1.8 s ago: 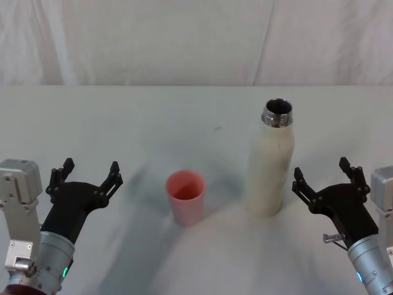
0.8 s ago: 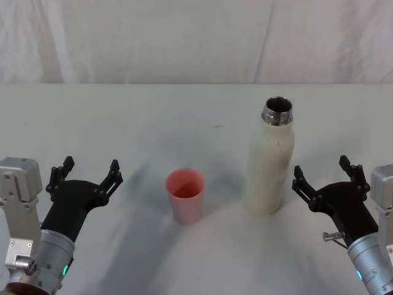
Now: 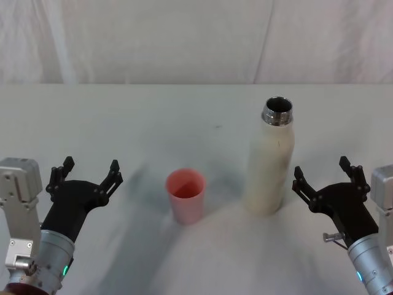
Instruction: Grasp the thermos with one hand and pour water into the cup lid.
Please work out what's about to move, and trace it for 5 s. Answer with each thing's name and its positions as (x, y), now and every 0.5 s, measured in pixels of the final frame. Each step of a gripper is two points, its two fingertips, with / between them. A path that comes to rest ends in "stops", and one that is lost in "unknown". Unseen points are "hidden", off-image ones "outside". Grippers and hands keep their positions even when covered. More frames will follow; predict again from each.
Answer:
cream thermos bottle: (270, 160) (270, 160) (270, 160) (270, 160) (270, 160) (269, 159) (268, 158) (268, 157) (267, 157) (267, 157) (266, 151)
robot's right gripper: (296, 166)/(339, 158) (286, 174)/(328, 164) (266, 183)/(307, 170) (254, 182)/(294, 167) (251, 175)/(290, 160) (249, 169)/(287, 155) (246, 167)/(285, 154) (244, 164)/(282, 150) (243, 161)/(280, 148) (244, 161)/(280, 149) (243, 157)/(279, 142)

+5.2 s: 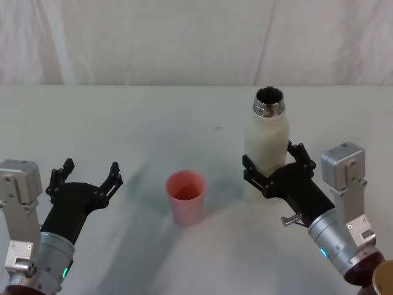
cream thermos bottle: (266, 147) (265, 142) (264, 137) (263, 132) (254, 141) (252, 148) (251, 154) (251, 157) (252, 153) (252, 151) (254, 148)
robot's right gripper: (243, 152)/(280, 135) (247, 149)/(284, 128) (251, 148)/(285, 120) (245, 151)/(274, 118) (237, 162)/(258, 125) (237, 168)/(254, 131) (237, 172)/(252, 135) (239, 174)/(250, 138) (240, 172)/(249, 136) (241, 171)/(248, 135) (243, 170)/(248, 134)

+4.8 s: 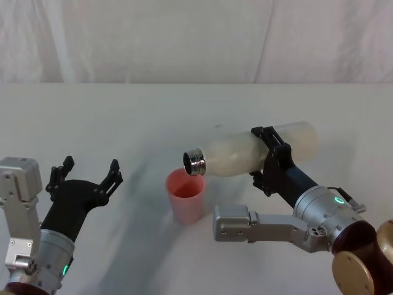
cream thermos bottle: (253, 149) (255, 147) (257, 143) (258, 142) (259, 142) (260, 141) (260, 139) (260, 140) (253, 142) (251, 137) (256, 130)
robot's right gripper: (242, 170)/(248, 135) (244, 168)/(249, 132) (246, 164)/(250, 129) (247, 163)/(251, 127) (249, 161)/(252, 126) (250, 160)/(253, 125) (250, 160)/(253, 125) (250, 161)/(253, 126) (240, 164)/(248, 127) (237, 155)/(252, 118) (240, 146)/(263, 109)

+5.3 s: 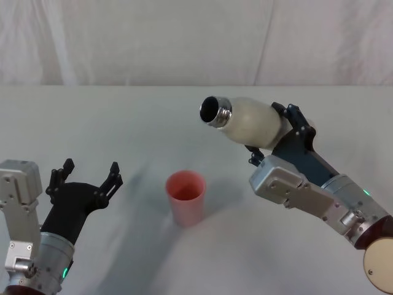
cream thermos bottle: (259, 127) (261, 124) (263, 122) (269, 115) (274, 114) (278, 117) (281, 124) (285, 134) (288, 139) (287, 144) (284, 146)
robot's right gripper: (242, 141)/(269, 105) (244, 138)/(273, 103) (244, 136)/(275, 102) (247, 129)/(283, 97) (252, 129)/(289, 101) (254, 132)/(292, 106) (257, 137)/(295, 113) (263, 144)/(300, 124) (266, 145)/(303, 128) (264, 150)/(300, 136) (258, 153)/(293, 138)

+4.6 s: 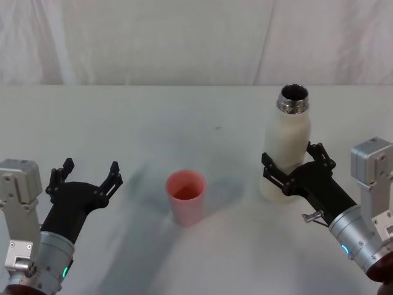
cream thermos bottle: (286, 146) (283, 147) (280, 148) (279, 148) (280, 149) (281, 151) (282, 151) stops
robot's right gripper: (263, 151)/(298, 136) (258, 153)/(292, 138) (256, 154)/(290, 139) (257, 154)/(291, 139) (257, 154)/(292, 139) (257, 155)/(292, 139) (259, 157)/(295, 142) (262, 161)/(298, 146) (266, 165)/(302, 150) (272, 166)/(309, 151) (279, 170)/(316, 155)

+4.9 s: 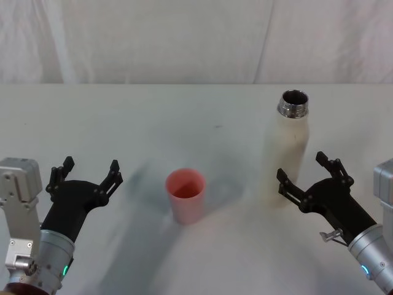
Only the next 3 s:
robot's right gripper: (279, 169)/(316, 154) (276, 174)/(314, 157) (268, 180)/(306, 163) (266, 185)/(304, 168) (264, 188)/(303, 171) stops

